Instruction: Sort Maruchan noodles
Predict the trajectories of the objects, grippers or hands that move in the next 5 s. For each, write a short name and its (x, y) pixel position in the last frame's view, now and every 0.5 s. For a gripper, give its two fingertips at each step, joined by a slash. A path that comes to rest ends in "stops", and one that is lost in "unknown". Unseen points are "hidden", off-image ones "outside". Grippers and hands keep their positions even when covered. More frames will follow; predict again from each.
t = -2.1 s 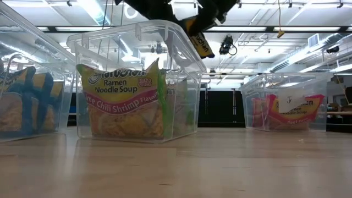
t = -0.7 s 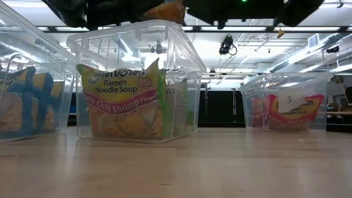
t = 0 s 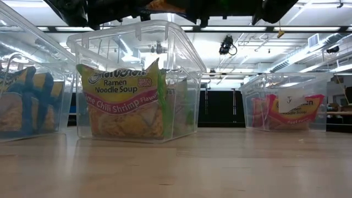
blue and yellow ramen packet: (165, 4) (166, 9) (165, 12) (159, 12) (77, 5) (20, 18) hidden hidden hidden hidden hidden
clear bin of blue ramen packets: (32, 80) (32, 80) (32, 80) (32, 80) (32, 80) (32, 80) (31, 80) (23, 80) (10, 60) (5, 46) (5, 46)
robot's left gripper: outside (165, 12)/(162, 3) (167, 34)/(166, 30) (162, 38)/(161, 39) (79, 19)/(73, 11) outside outside outside outside outside (63, 54)/(51, 46)
robot's right gripper: outside/(170, 9) (174, 16)/(176, 18) (174, 32)/(176, 33) (167, 23)/(169, 25) (174, 8)/(176, 13) (178, 3)/(179, 13) outside outside outside outside outside

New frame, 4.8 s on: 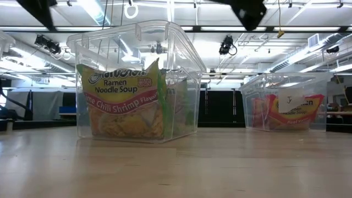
clear bin of green ramen packets: (136, 83) (136, 83) (147, 85) stops
robot's left gripper: (49, 27)/(36, 12) (82, 76)/(70, 70) (74, 66)/(51, 51) outside (120, 9)/(120, 9) outside outside outside outside outside outside
robot's right gripper: outside/(206, 2) outside/(132, 20) (177, 25)/(183, 36) outside (198, 16)/(198, 17) (260, 6)/(259, 6) (267, 34)/(267, 34) (278, 3)/(278, 3) (294, 18)/(294, 18) (288, 36)/(286, 39) (288, 35)/(286, 38)

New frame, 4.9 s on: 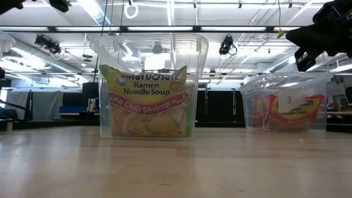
robot's left gripper: outside outside outside (82, 14)/(81, 12) (80, 13)/(79, 12) (82, 25)/(81, 24) (81, 39)/(79, 38) (81, 39)/(80, 38) (82, 39)/(80, 38) (87, 42)/(85, 41) (90, 44)/(90, 43)
robot's right gripper: (288, 35)/(286, 38) (283, 34)/(281, 36) (275, 48)/(274, 49) (281, 43)/(279, 45) (275, 51)/(274, 52) (276, 50)/(275, 51) (272, 54)/(271, 55) (273, 54)/(271, 55) (272, 52)/(271, 53) (269, 55)/(268, 56) (269, 56)/(268, 57)

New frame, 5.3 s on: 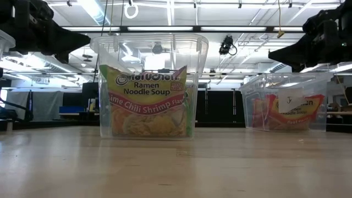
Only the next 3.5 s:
robot's left gripper: (90, 41)/(90, 39) (89, 38)/(88, 37) (88, 38)/(87, 37) (77, 15)/(76, 13) (81, 24)/(79, 23) stops

